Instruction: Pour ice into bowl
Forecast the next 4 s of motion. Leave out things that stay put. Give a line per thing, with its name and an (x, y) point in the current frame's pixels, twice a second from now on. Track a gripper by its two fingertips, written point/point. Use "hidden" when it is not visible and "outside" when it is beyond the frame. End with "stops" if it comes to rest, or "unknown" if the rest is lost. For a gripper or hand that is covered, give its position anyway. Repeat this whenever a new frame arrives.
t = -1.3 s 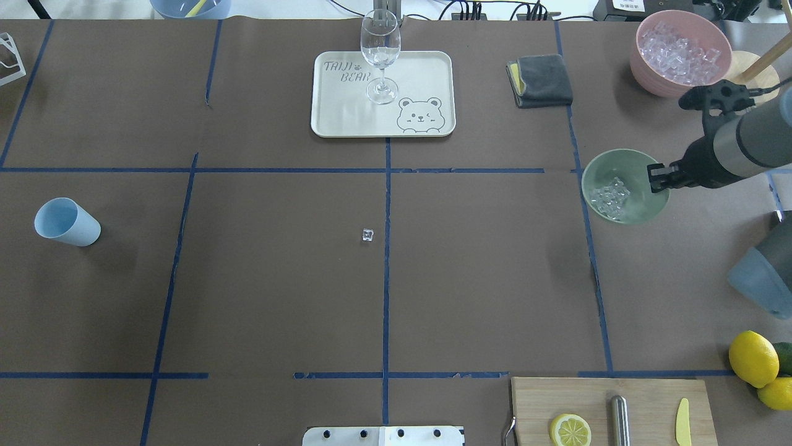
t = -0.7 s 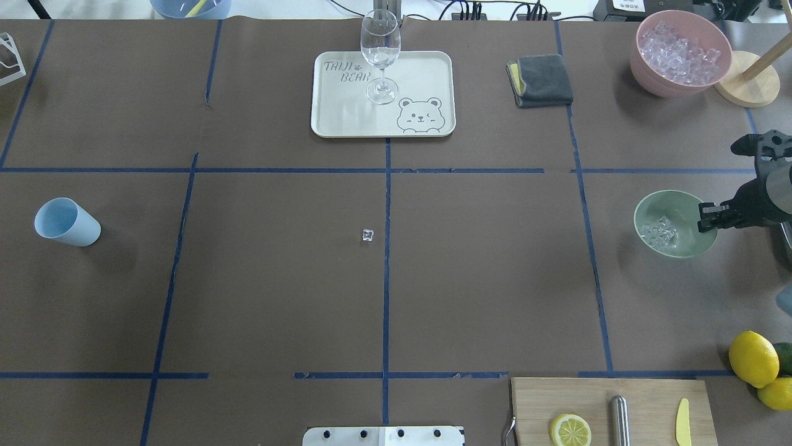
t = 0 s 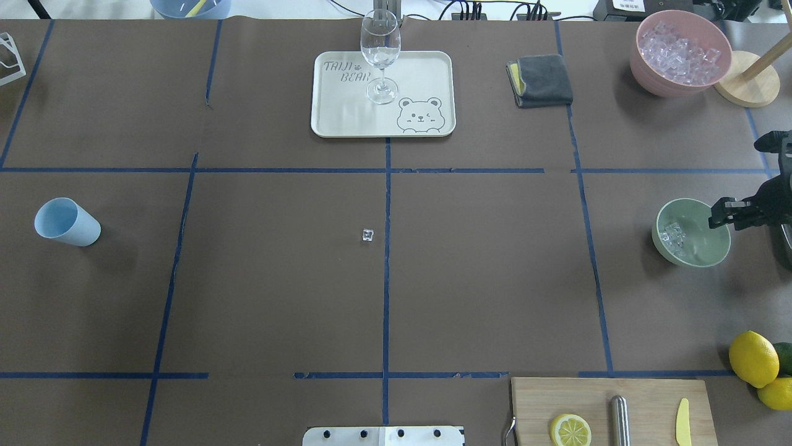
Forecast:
robot's right gripper: (713, 224)/(735, 225) (759, 197)/outside outside outside outside outside outside stops

